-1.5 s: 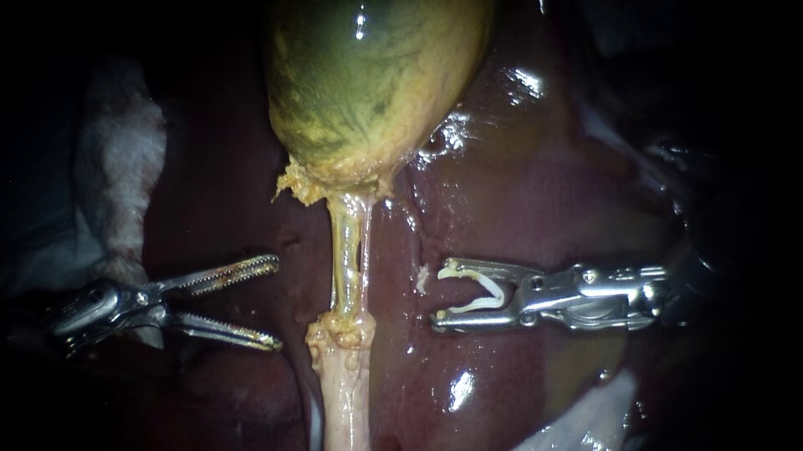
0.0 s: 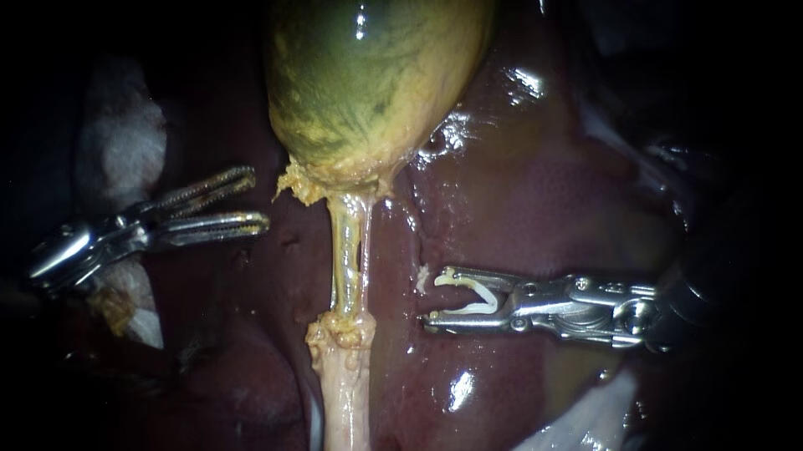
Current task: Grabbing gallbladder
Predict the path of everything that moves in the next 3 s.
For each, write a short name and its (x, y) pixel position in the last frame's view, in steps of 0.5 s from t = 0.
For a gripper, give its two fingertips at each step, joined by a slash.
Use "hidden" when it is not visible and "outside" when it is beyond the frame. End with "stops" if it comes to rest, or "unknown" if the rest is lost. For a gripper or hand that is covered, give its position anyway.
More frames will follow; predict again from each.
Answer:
left gripper: (253, 174)/(267, 223) (295, 159)/(305, 192) (305, 172)/(309, 183) (296, 172)/(300, 182) (278, 160)/(282, 171) stops

